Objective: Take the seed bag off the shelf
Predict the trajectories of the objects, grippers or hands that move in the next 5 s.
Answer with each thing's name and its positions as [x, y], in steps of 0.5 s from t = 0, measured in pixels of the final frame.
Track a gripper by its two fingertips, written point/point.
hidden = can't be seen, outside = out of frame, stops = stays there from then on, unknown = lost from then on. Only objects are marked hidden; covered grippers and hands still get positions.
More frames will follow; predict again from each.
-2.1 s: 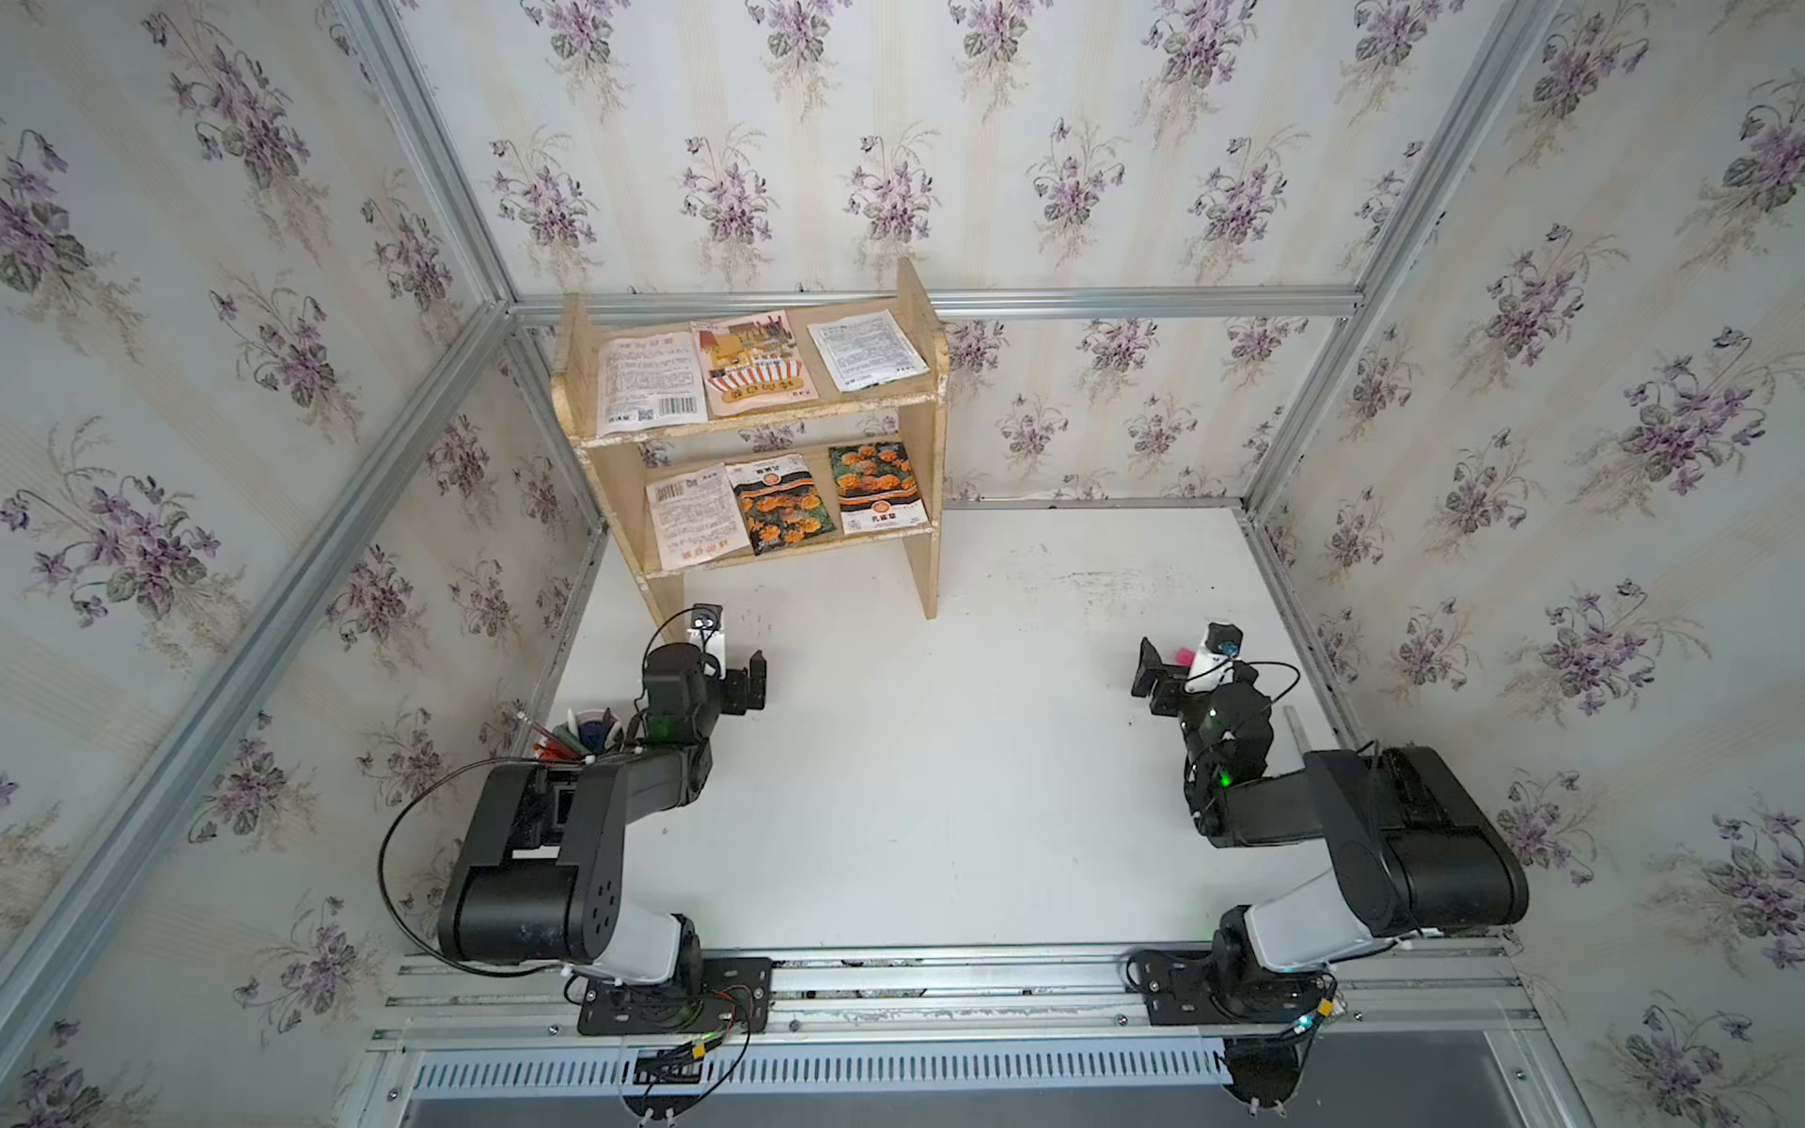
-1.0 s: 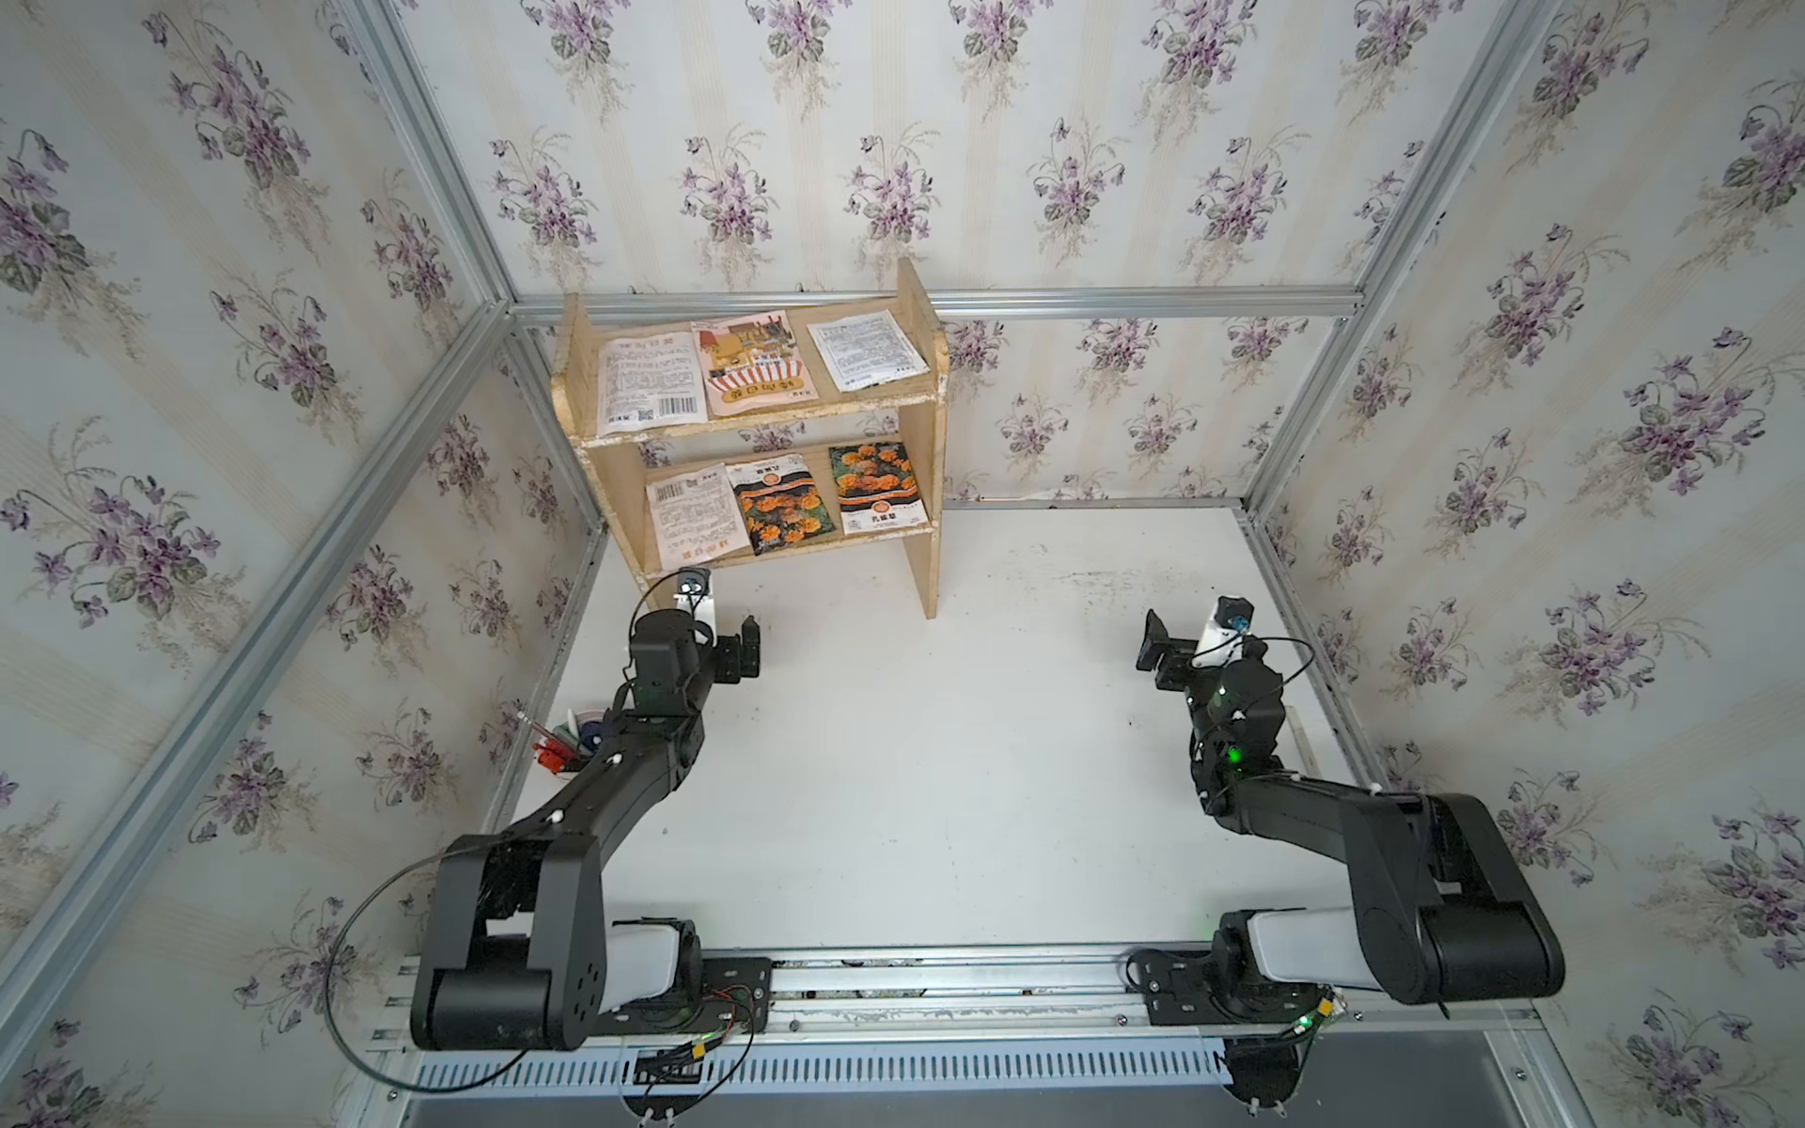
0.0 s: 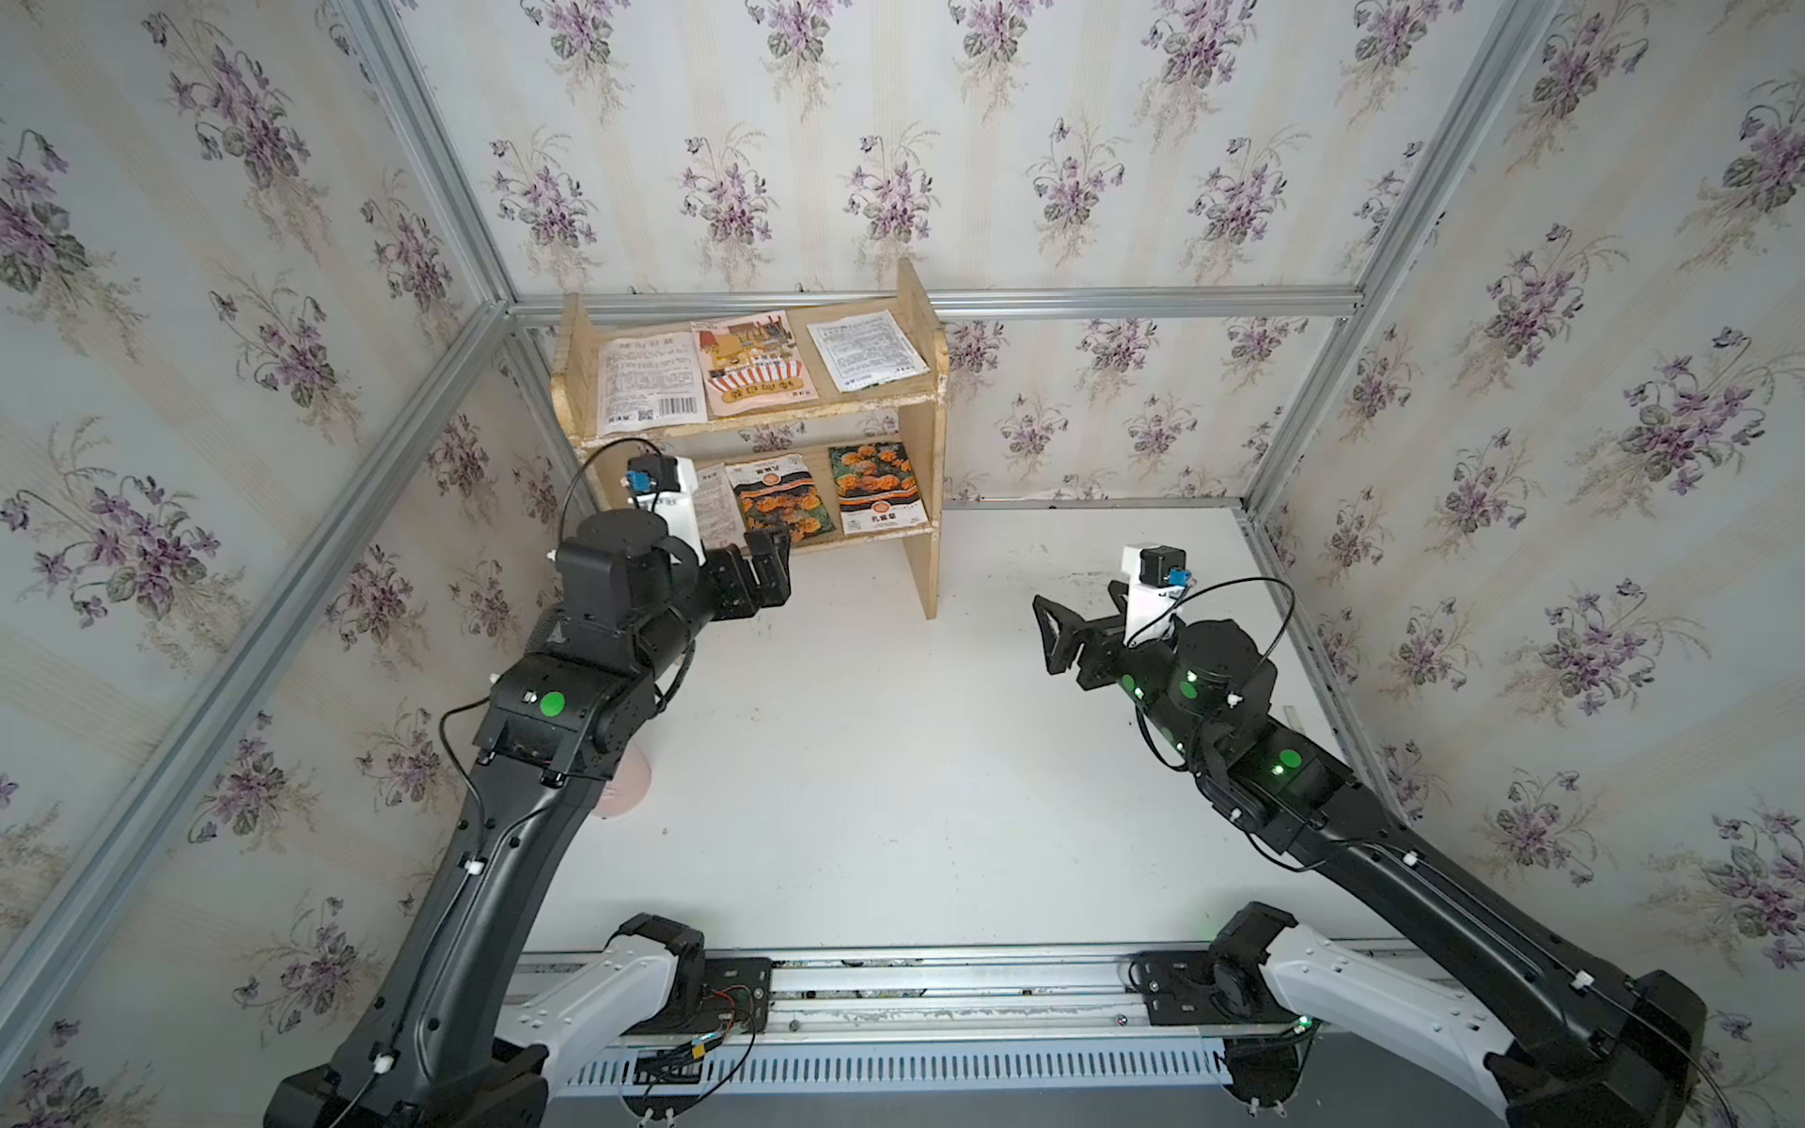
robot's left gripper: [700, 544]/[783, 532] [634, 485]/[715, 440] [635, 396]/[725, 381] [612, 363]/[693, 356] [609, 375]/[687, 372] [609, 396]/[684, 392] [589, 399]/[682, 392] [574, 431]/[676, 408] [623, 510]/[695, 458] [627, 491]/[667, 432] [633, 462]/[650, 424]
robot's right gripper: [1039, 599]/[1111, 585] [1055, 601]/[1127, 590] [1066, 616]/[1138, 601] [1066, 627]/[1137, 613] [1063, 630]/[1134, 616] [1060, 636]/[1131, 621] [1050, 645]/[1120, 628] [1056, 647]/[1125, 630] [1063, 651]/[1129, 632] stops

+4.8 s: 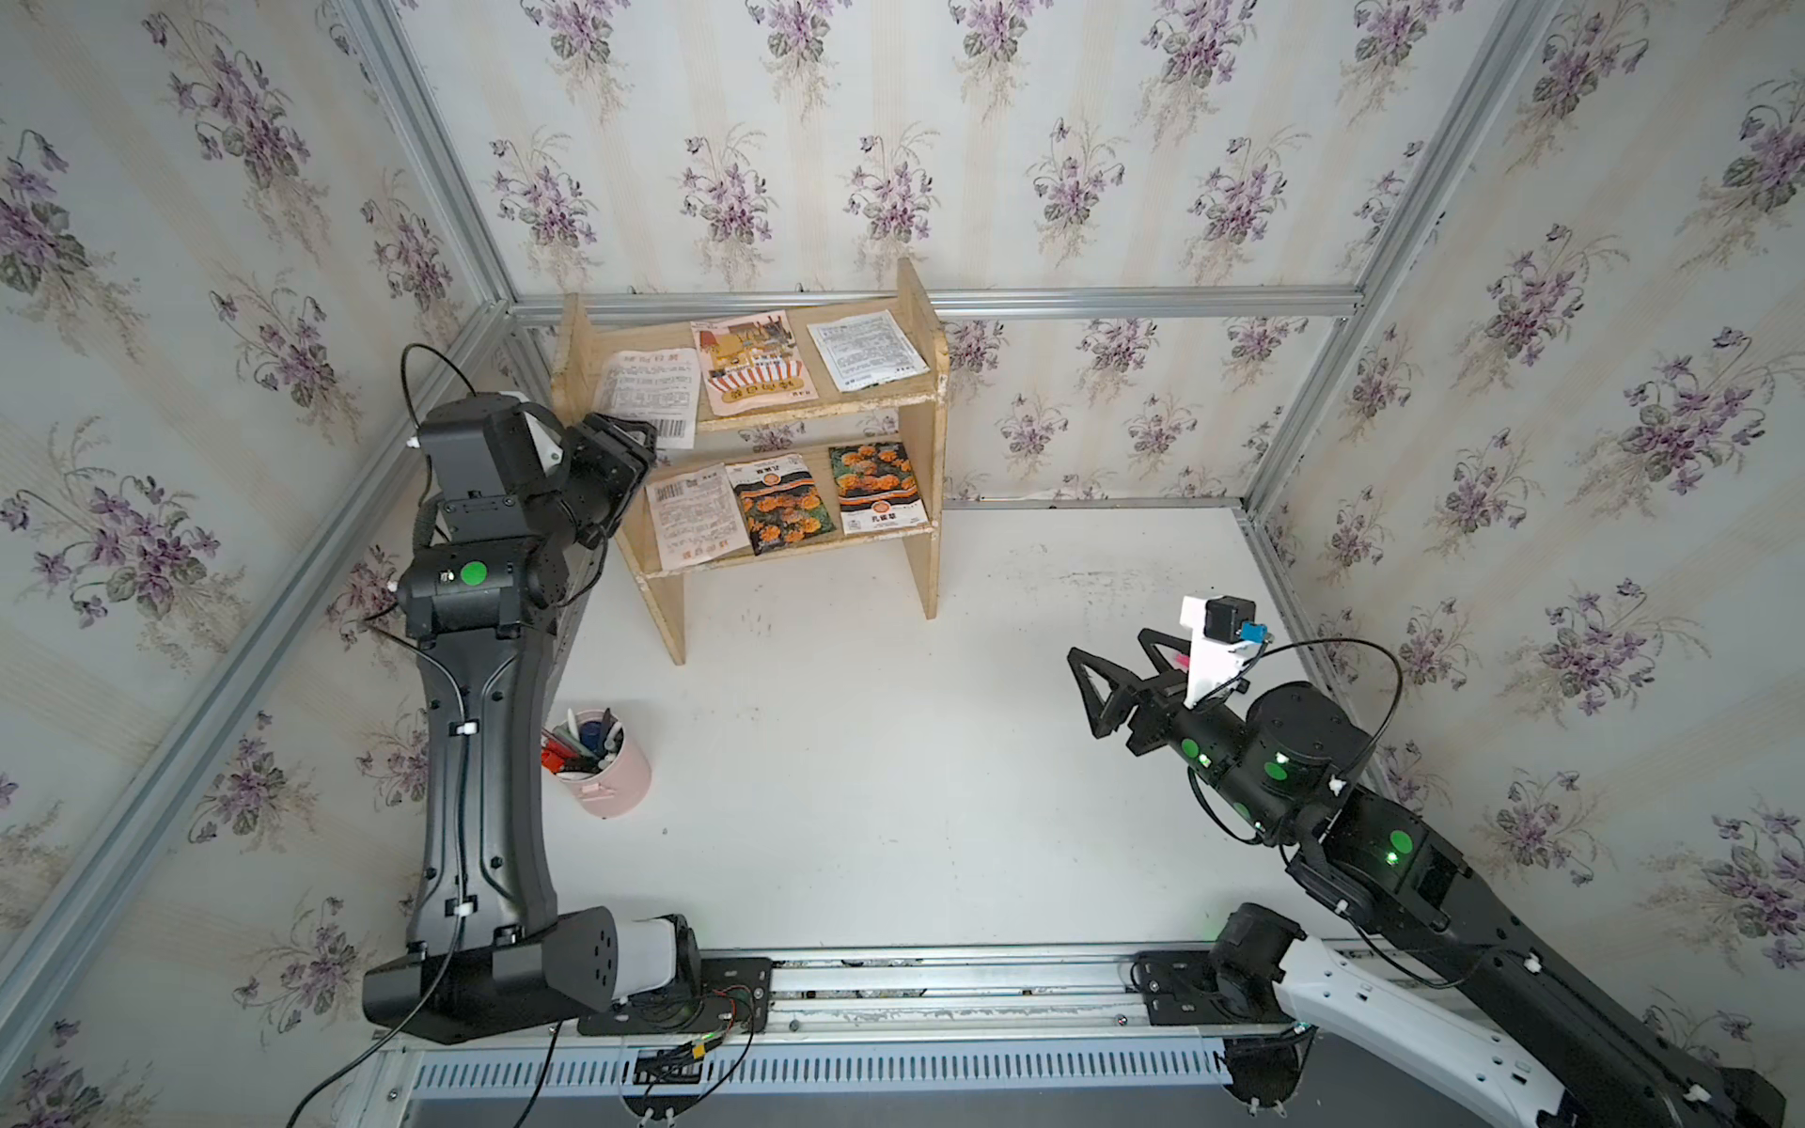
white seed bag with orange title and barcode: [646, 398] [646, 398] [640, 398] [641, 406] [689, 426] [780, 477] [910, 513] [959, 519] [986, 515] [1051, 528] [1076, 574]
robot's left gripper: [627, 471]/[650, 427] [641, 454]/[653, 424] [641, 442]/[647, 427] [637, 443]/[639, 440] [658, 456]/[660, 455] [770, 560]/[771, 560] [894, 590]/[894, 590] [927, 597]/[928, 597] [939, 595]/[943, 598] [890, 579]/[951, 608] [828, 637]/[897, 690]
robot's right gripper: [1071, 653]/[1139, 634] [1071, 652]/[1139, 635] [1074, 655]/[1142, 639] [1070, 660]/[1136, 643] [1041, 661]/[1087, 635] [1003, 644]/[1011, 613] [980, 620]/[986, 594] [986, 580]/[991, 570] [997, 571]/[998, 569] [1090, 553]/[1091, 552] [1095, 605]/[1096, 605]

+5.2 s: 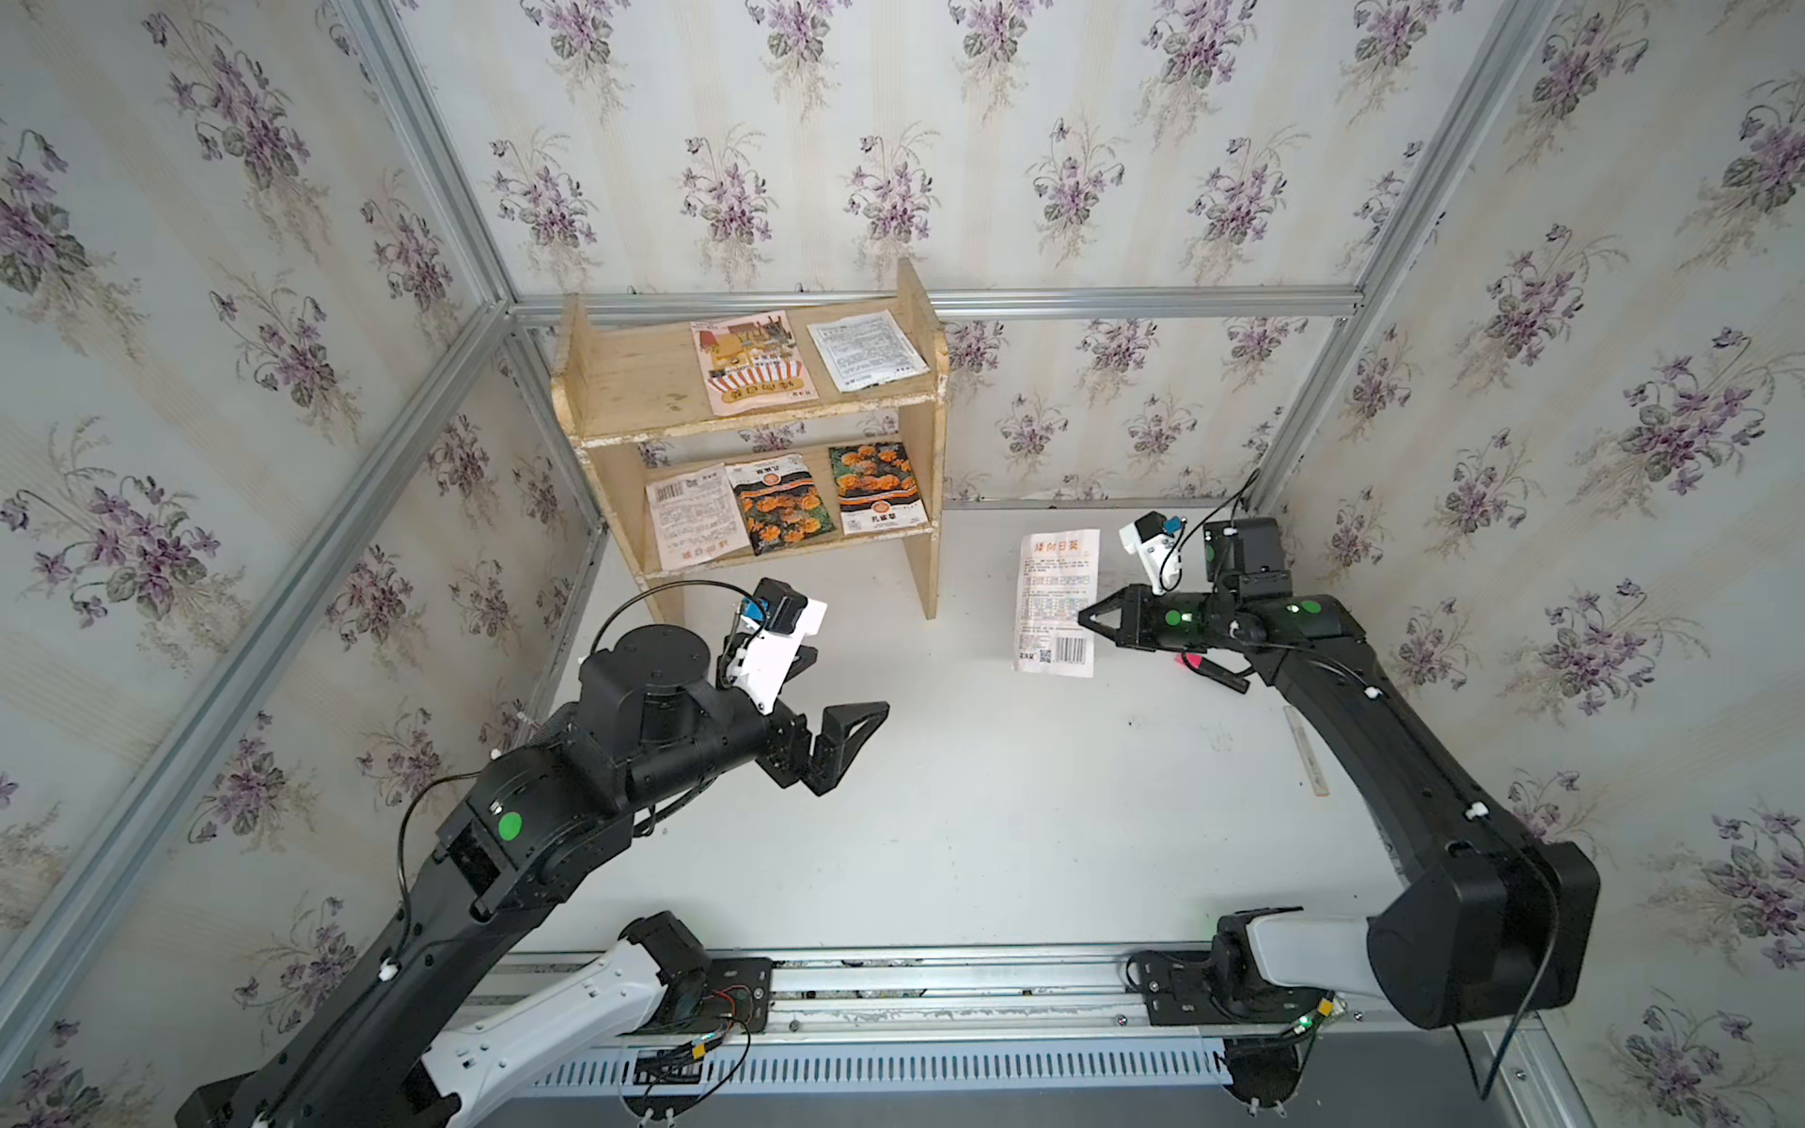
white seed bag with orange title and barcode: [1058, 603] [1052, 640] [1058, 663] [1069, 669] stops
robot's left gripper: [817, 655]/[885, 709] [816, 670]/[883, 724] [818, 686]/[883, 739] [813, 695]/[878, 746] [802, 687]/[872, 733] [776, 633]/[857, 669] [763, 496]/[862, 531] [769, 392]/[867, 423] [729, 364]/[820, 375] [723, 344]/[811, 350] [722, 358]/[806, 368]
robot's right gripper: [1080, 618]/[1082, 619] [1072, 654]/[1075, 654] [1082, 671]/[1084, 671] [1095, 677]/[1102, 677] [1093, 665]/[1124, 664] [1004, 652]/[1041, 645] [925, 685]/[971, 641] [982, 672]/[1024, 617] [1001, 668]/[1045, 614] [1010, 672]/[1056, 622] [1014, 674]/[1060, 626]

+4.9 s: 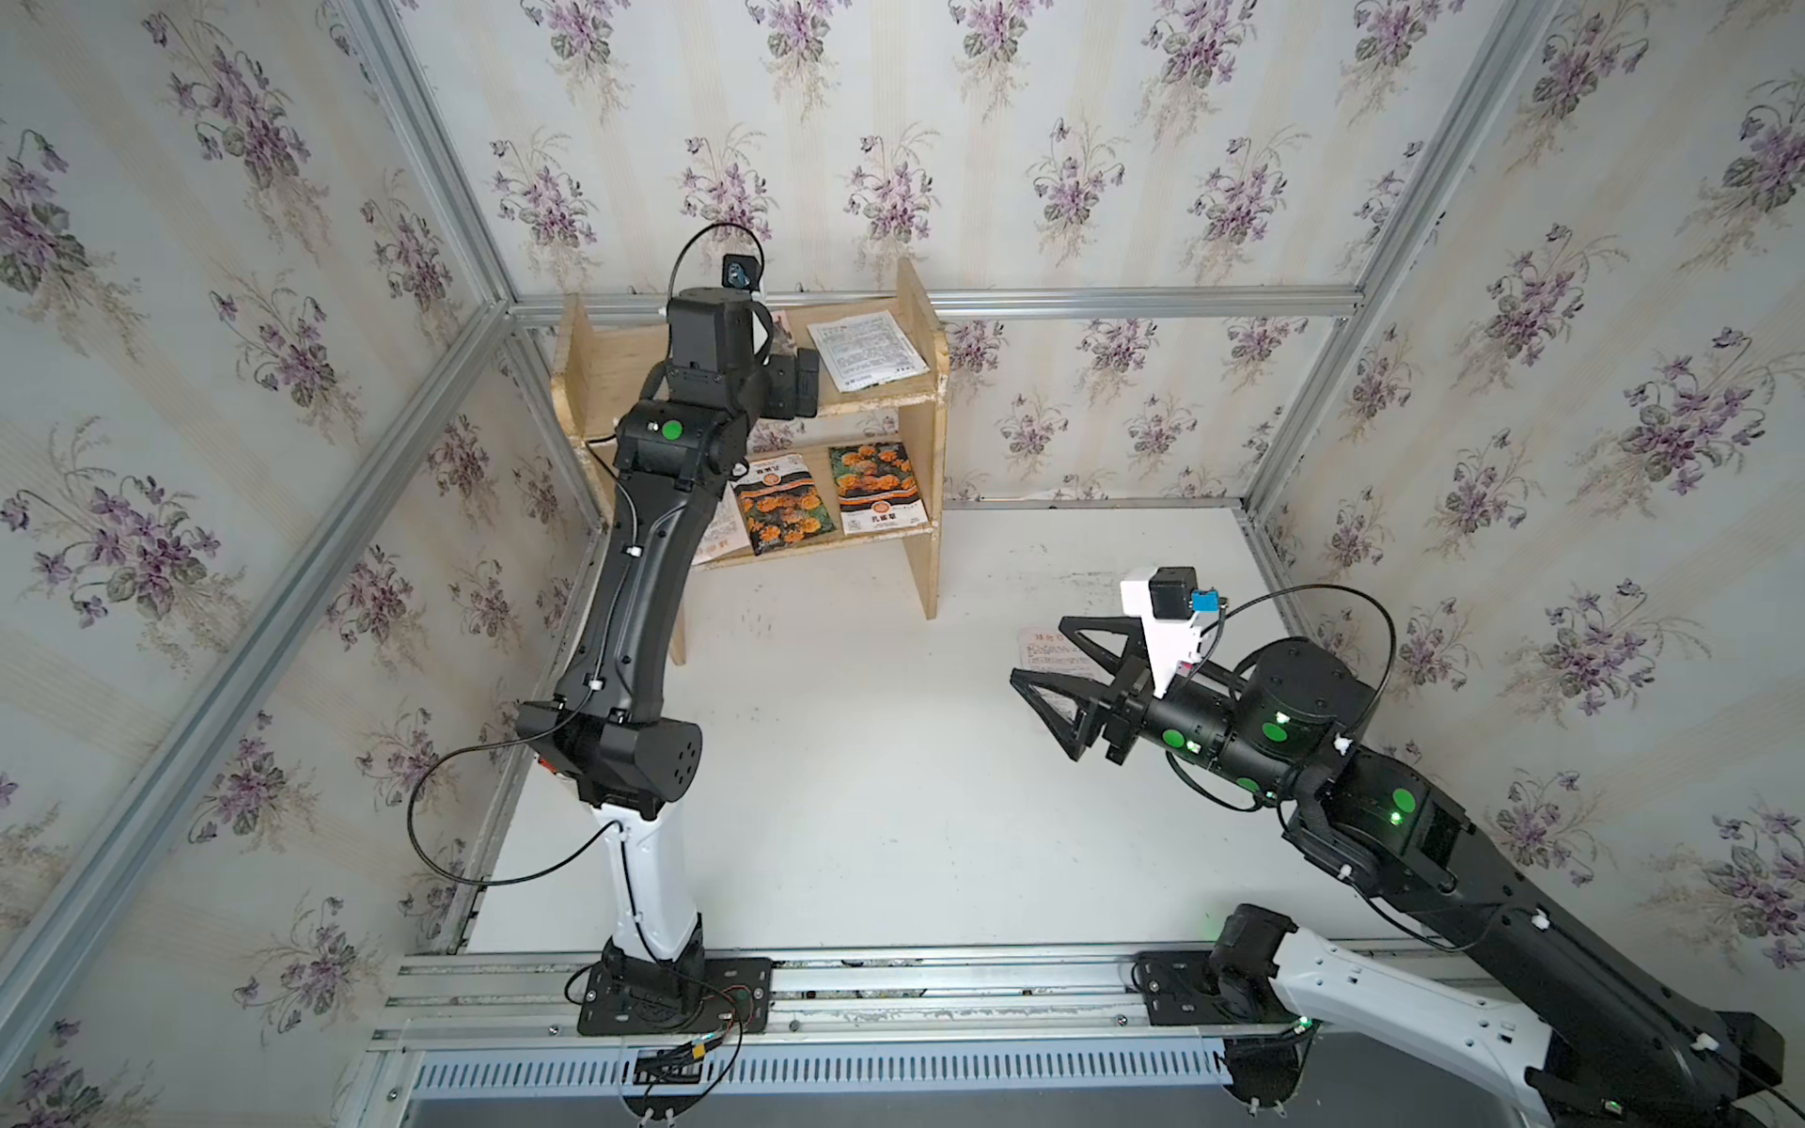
yellow seed bag with red stripes: [753, 364] [753, 373] [753, 380] [753, 381] [753, 381] [753, 381] [753, 381] [750, 372] [742, 367] [805, 377] [921, 414]
robot's left gripper: [719, 352]/[804, 360] [719, 371]/[804, 383] [704, 366]/[794, 377] [680, 401]/[771, 385] [720, 460]/[770, 404] [740, 443]/[763, 397] [740, 431]/[751, 404] [744, 422]/[748, 411] [740, 409]/[741, 406] [774, 461]/[775, 460] [884, 531]/[884, 532]
robot's right gripper: [1014, 674]/[1060, 625] [1012, 678]/[1057, 631] [1012, 682]/[1054, 634] [1014, 680]/[1058, 636] [1022, 671]/[1065, 628] [1034, 671]/[1077, 628] [1035, 670]/[1077, 629] [1035, 672]/[1078, 631] [1034, 674]/[1076, 634] [1029, 625]/[1043, 588] [1014, 529]/[1017, 497]

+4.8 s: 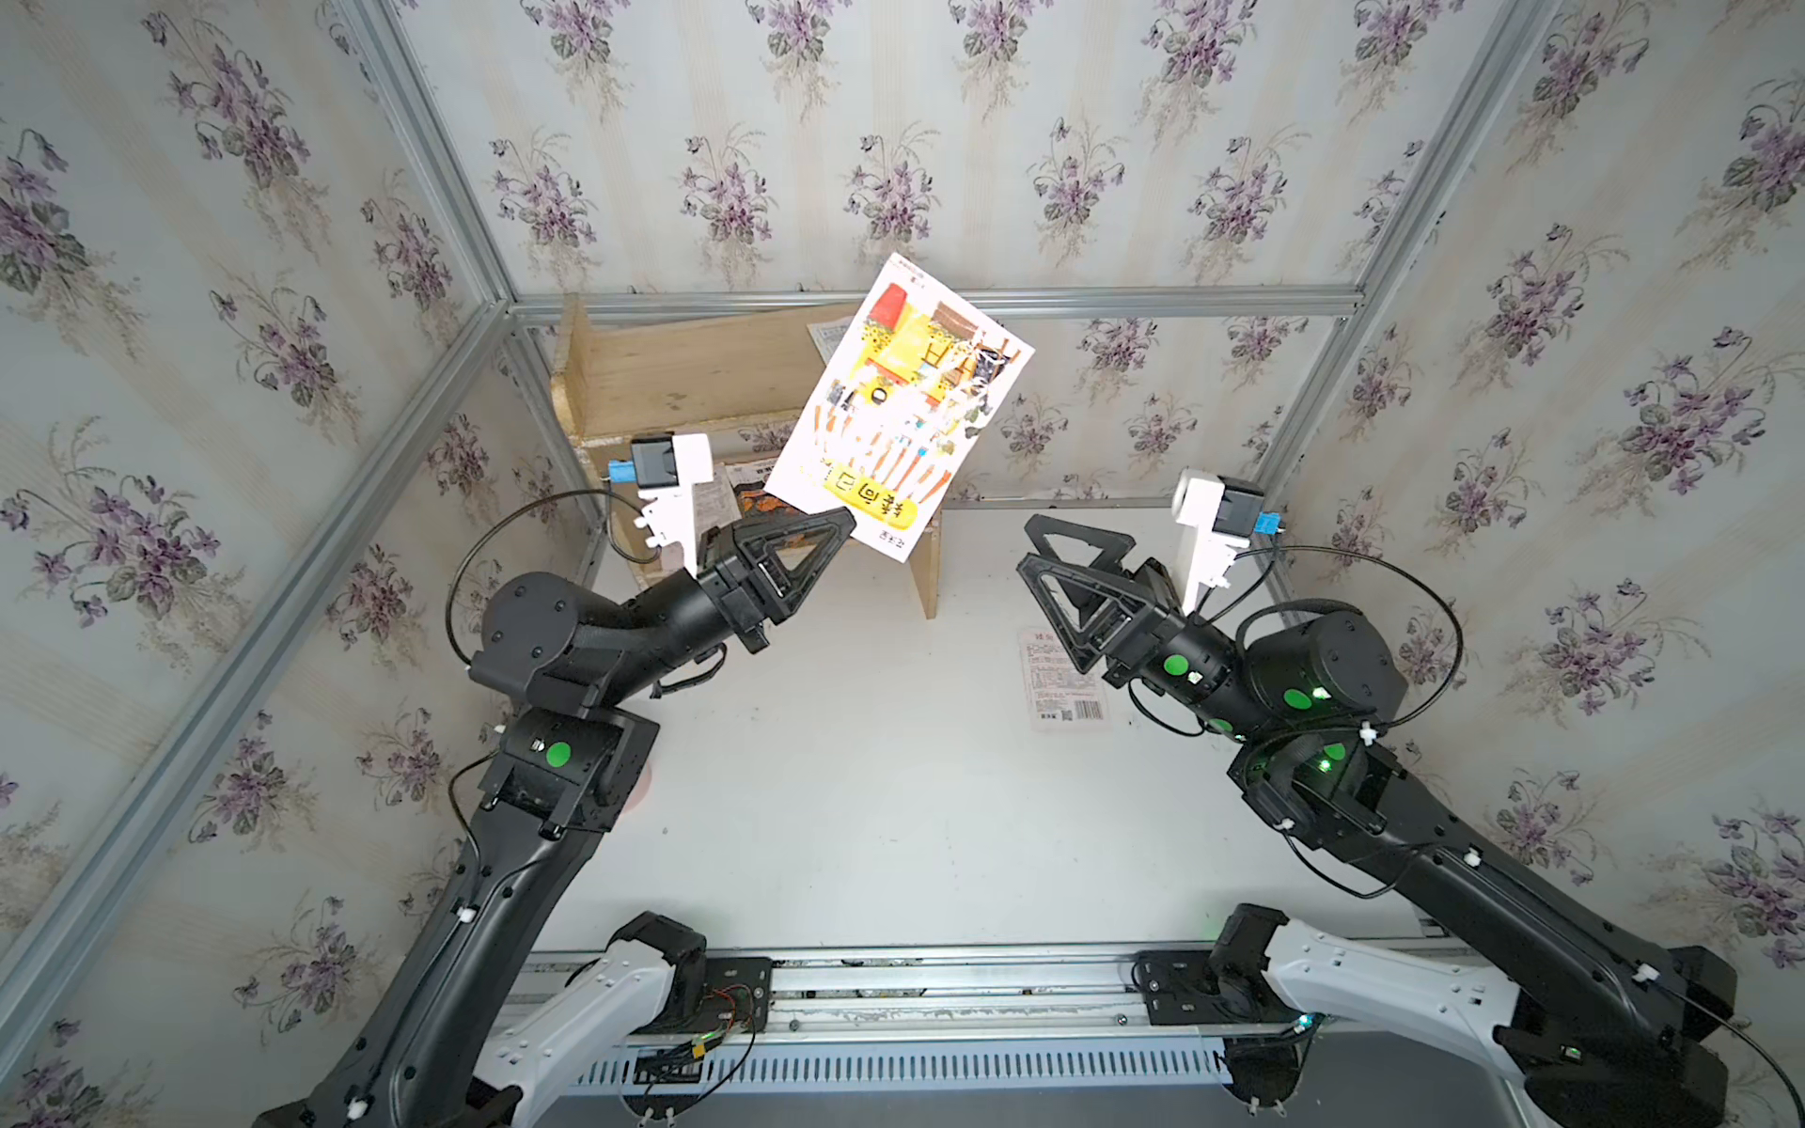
yellow seed bag with red stripes: [900, 406] [952, 426] [985, 438] [1053, 440] [1050, 558] [1010, 620] [980, 656] [967, 663] stops
robot's left gripper: [846, 514]/[847, 515] [910, 539]/[910, 541] [914, 540]/[915, 541] [862, 506]/[913, 559] [798, 593]/[871, 645] [785, 629]/[858, 679] [794, 642]/[865, 687] [802, 646]/[871, 688] [802, 652]/[871, 692] [801, 650]/[872, 684] [798, 590]/[875, 616]
robot's right gripper: [1026, 561]/[1030, 524] [1012, 512]/[1013, 494] [1013, 499]/[1013, 497] [1069, 493]/[1070, 491] [1079, 579]/[1081, 579] [1027, 638]/[1029, 639] [1002, 660]/[1004, 660] [985, 666]/[987, 667] [990, 675]/[992, 676] [992, 675]/[1008, 678] [986, 659]/[1015, 657]

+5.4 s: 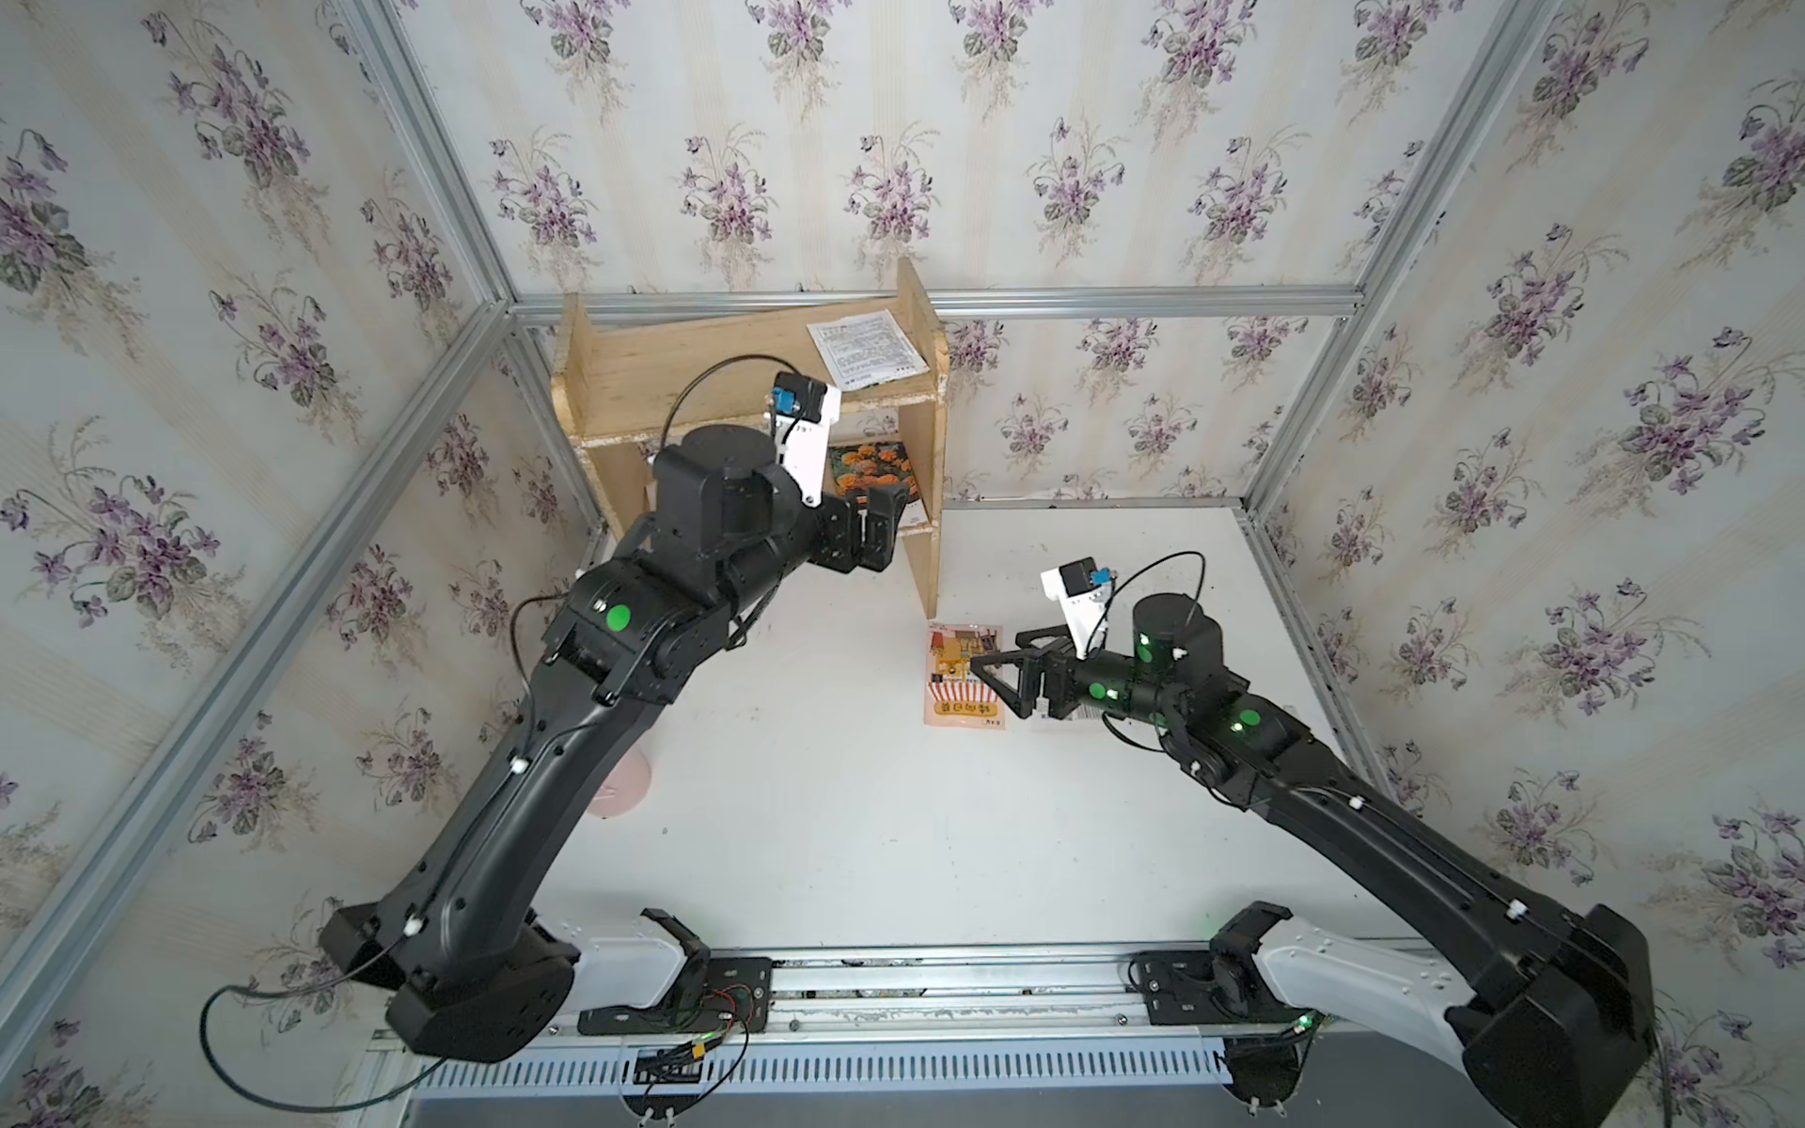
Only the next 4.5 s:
robot's left gripper: [813, 466]/[903, 489] [819, 366]/[910, 380] [821, 361]/[904, 367] [825, 355]/[906, 362] [832, 364]/[904, 379] [830, 369]/[886, 385] [816, 339]/[893, 355] [823, 334]/[898, 343] [830, 349]/[898, 363] [827, 370]/[894, 392]
robot's right gripper: [975, 662]/[1018, 639] [1025, 646]/[1072, 621] [1037, 645]/[1085, 620] stops

